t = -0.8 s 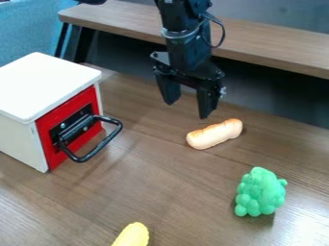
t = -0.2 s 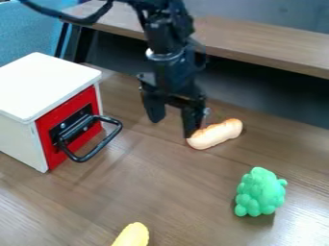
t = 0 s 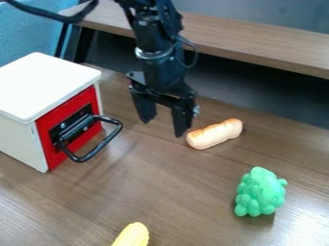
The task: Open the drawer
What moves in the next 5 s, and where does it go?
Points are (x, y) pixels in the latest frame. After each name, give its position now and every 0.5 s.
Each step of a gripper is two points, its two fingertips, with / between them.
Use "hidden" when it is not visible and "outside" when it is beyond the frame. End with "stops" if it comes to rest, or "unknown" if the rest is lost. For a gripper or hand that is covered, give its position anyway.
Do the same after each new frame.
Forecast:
red-fronted wooden drawer with black handle: (47, 118) (47, 118) (47, 118) (47, 118) (47, 118) (59, 122) (78, 129) (87, 132) (90, 133) stops
black robot gripper: (148, 121)/(181, 135) (125, 125)/(157, 141) (104, 127)/(135, 143) (90, 138)/(121, 153) (94, 153)/(125, 168) (111, 164)/(139, 179) (133, 170)/(160, 188) (143, 168)/(170, 187) (145, 161)/(173, 180) (151, 148)/(180, 168) (160, 127)/(191, 147)

